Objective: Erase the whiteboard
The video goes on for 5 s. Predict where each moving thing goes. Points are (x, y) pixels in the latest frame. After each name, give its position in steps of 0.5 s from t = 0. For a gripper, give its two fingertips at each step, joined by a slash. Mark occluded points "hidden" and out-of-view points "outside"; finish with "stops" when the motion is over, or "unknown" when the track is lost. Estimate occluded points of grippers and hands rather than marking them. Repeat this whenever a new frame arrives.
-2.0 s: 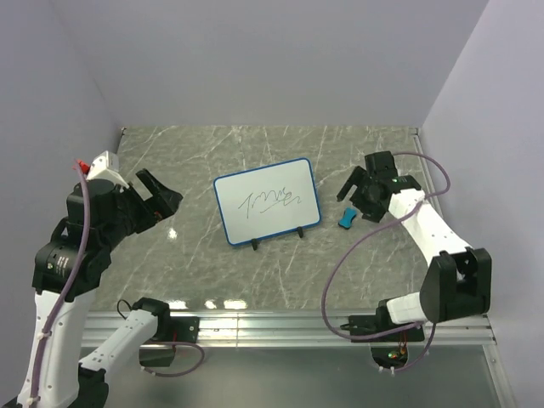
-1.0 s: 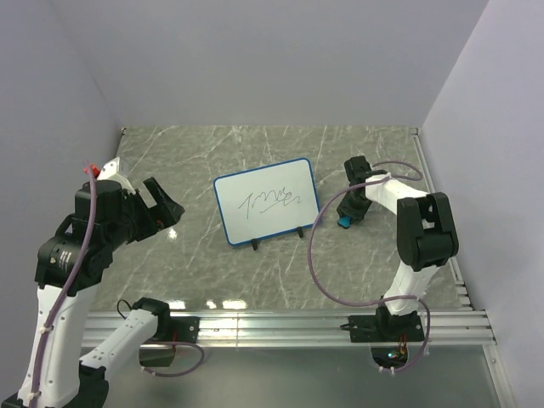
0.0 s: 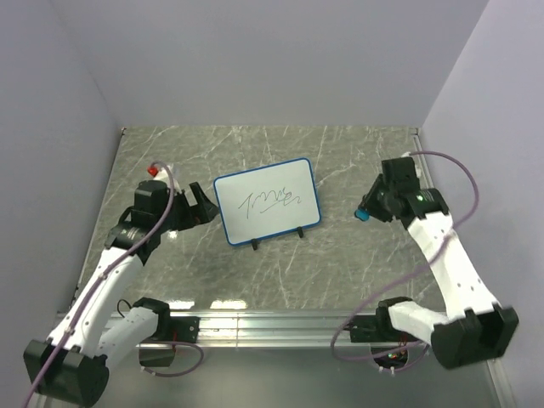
blue bone-shaped eraser: (365, 210) (378, 235) (381, 240) (358, 220) (292, 201) (252, 204) (254, 206) (267, 213) (257, 221) (248, 205) (261, 187)
robot's left gripper: (194, 216)/(218, 208) (201, 196)/(221, 189) (223, 187)/(234, 183) (233, 192)/(235, 191) (237, 196)/(239, 195) (240, 197)/(243, 196) (238, 199)/(241, 198) stops
robot's right gripper: (362, 207)/(369, 211) (376, 235)/(384, 240) (380, 240)/(387, 244) (357, 216)/(364, 219) (281, 201)/(288, 202) (243, 208)/(250, 208) (252, 207)/(258, 207) (264, 215)/(271, 215) (252, 223)/(259, 223) (245, 204)/(252, 204) (261, 181)/(267, 182)

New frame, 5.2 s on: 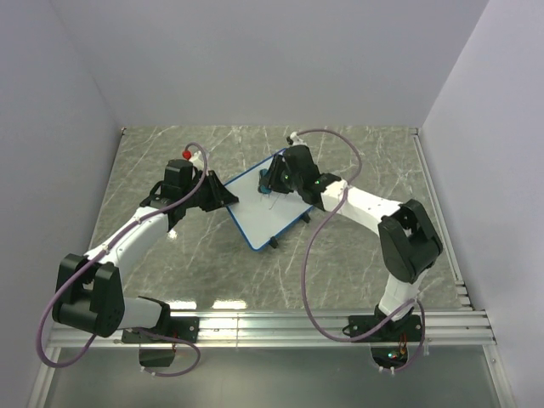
blue bone-shaped eraser: (265, 181) (264, 195) (279, 180) (270, 192) (271, 197) (293, 184) (293, 178) (296, 167) (282, 194) (280, 201) (287, 199)
robot's left gripper: (235, 201)/(237, 200) (235, 202)/(238, 201) (235, 204)/(238, 204) (235, 207)/(238, 206) (237, 208)/(240, 208) (237, 210)/(239, 210) stops
robot's right gripper: (261, 183)/(267, 185) (258, 203)/(265, 204) (279, 176)/(285, 178) (276, 188)/(282, 191) (263, 202)/(269, 205) (301, 175)/(306, 178) (274, 191)/(280, 194) (290, 166)/(296, 170) (279, 196)/(285, 199) (267, 212)/(273, 214) (287, 194)/(293, 198)

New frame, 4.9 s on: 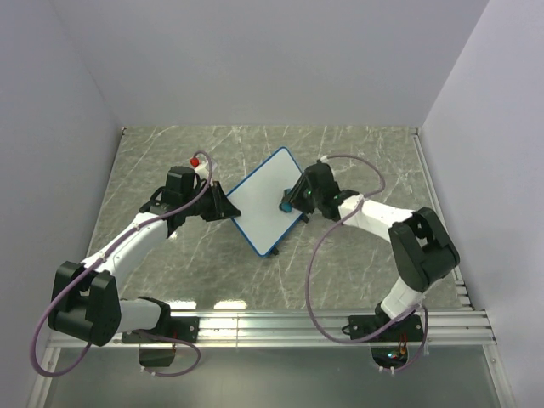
blue-framed whiteboard: (271, 201) (269, 200) (269, 200) (269, 200) (269, 200) (267, 199) (267, 199) (268, 200) (263, 197) (259, 199) (257, 199)
blue bone-shaped eraser: (286, 201) (290, 185) (300, 194) (293, 189) (281, 180) (288, 189) (299, 188) (307, 182) (336, 198) (344, 223) (347, 237)
robot's left gripper: (237, 214)/(239, 213) (237, 213)/(239, 213) (236, 214)/(238, 214) (236, 215)/(238, 214) (236, 216)/(238, 216) (237, 216)/(238, 216) (236, 218)/(238, 218) (235, 219)/(237, 219) (233, 211)/(234, 211) (228, 216)/(229, 216) (225, 221)/(226, 221)
robot's right gripper: (284, 200)/(289, 203) (287, 184)/(293, 187) (297, 195)/(302, 199) (292, 193)/(297, 197) (272, 173)/(277, 176) (292, 197)/(297, 200) (286, 172)/(291, 175) (290, 178)/(295, 181) (334, 196)/(339, 200) (343, 229)/(349, 233) (346, 234)/(355, 240)

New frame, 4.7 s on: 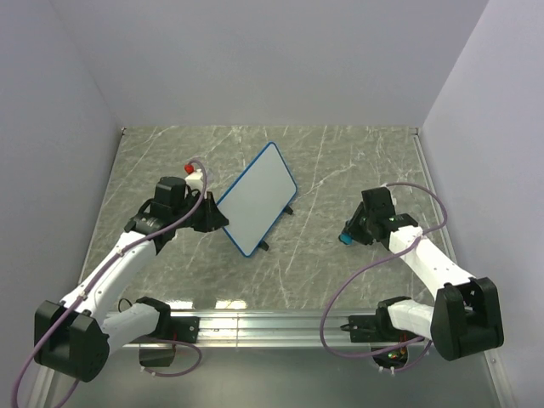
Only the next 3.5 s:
robot's left gripper: (226, 221)/(227, 221) (224, 221)/(225, 221) (212, 225)/(223, 225) (205, 226)/(223, 225) (188, 208)/(212, 206) (173, 201)/(203, 194) (177, 202)/(206, 194) (184, 202)/(212, 196)
robot's right gripper: (345, 231)/(351, 235) (343, 233)/(363, 245) (342, 235)/(363, 247) (342, 236)/(363, 249) (340, 217)/(363, 230) (294, 195)/(317, 199) (302, 200)/(321, 208) (329, 222)/(339, 231)

